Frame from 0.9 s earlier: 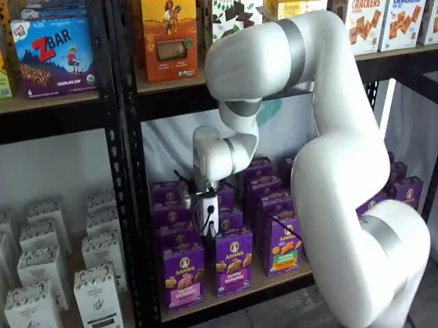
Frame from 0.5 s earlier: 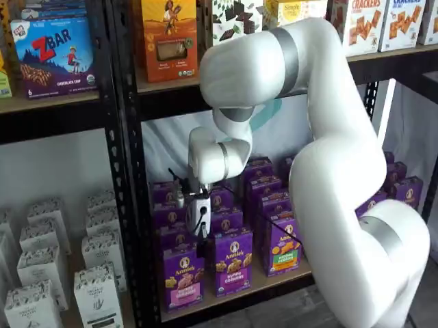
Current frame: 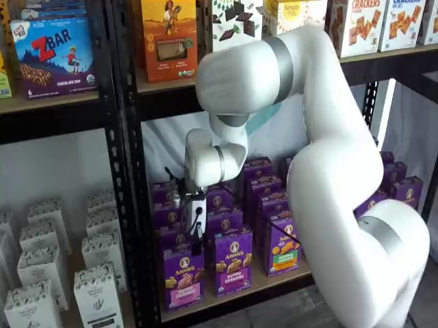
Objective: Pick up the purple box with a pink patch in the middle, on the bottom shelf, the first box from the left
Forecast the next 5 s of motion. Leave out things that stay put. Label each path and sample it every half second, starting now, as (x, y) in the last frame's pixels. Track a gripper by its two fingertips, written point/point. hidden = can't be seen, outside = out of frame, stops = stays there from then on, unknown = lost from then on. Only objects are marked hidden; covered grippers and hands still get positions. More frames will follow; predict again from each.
robot gripper: (196, 255)/(192, 243) (197, 259)/(193, 246) (197, 265)/(193, 252) (196, 269)/(192, 256) (196, 272)/(192, 259) (196, 273)/(192, 260) (195, 273)/(192, 261) (194, 272)/(192, 262) (194, 271)/(192, 264) (194, 270)/(192, 262) (197, 272)/(195, 265)

